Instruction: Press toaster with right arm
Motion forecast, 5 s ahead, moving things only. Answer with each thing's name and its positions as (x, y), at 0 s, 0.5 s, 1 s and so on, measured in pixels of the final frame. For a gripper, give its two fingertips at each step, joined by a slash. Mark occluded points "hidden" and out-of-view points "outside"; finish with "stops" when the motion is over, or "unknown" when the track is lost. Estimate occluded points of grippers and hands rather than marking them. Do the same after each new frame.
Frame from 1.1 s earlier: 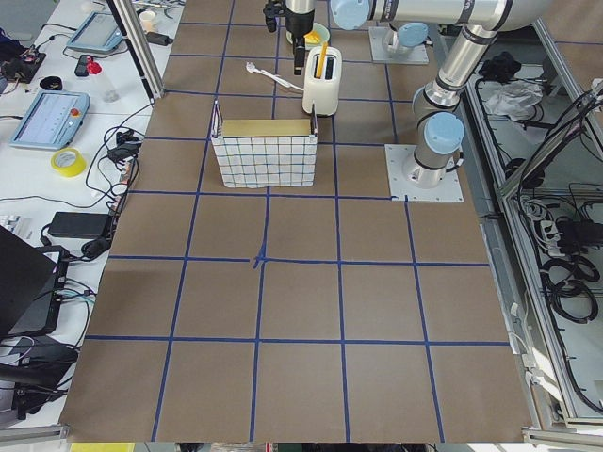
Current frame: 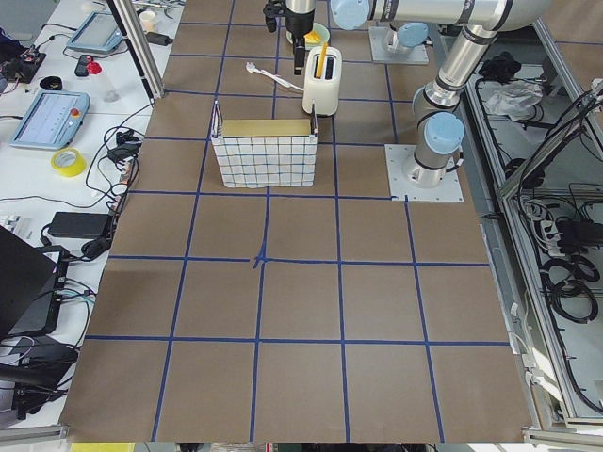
robot's right gripper: outside outside (326, 2)/outside (327, 32)/(327, 32) (325, 45)/(325, 45) (324, 46)/(324, 46) (325, 46)/(325, 46) (326, 49)/(326, 49) (325, 52)/(325, 52) stops

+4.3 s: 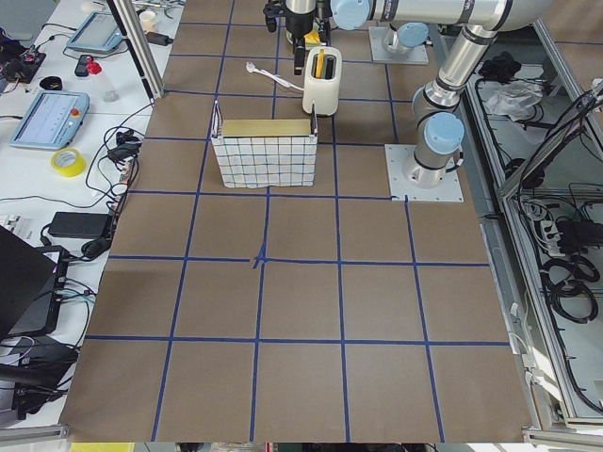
robot's right gripper: (325, 53)/(325, 53) (325, 55)/(325, 55) (325, 55)/(325, 55) (324, 50)/(324, 50) (312, 27)/(312, 27) outside outside outside outside outside outside

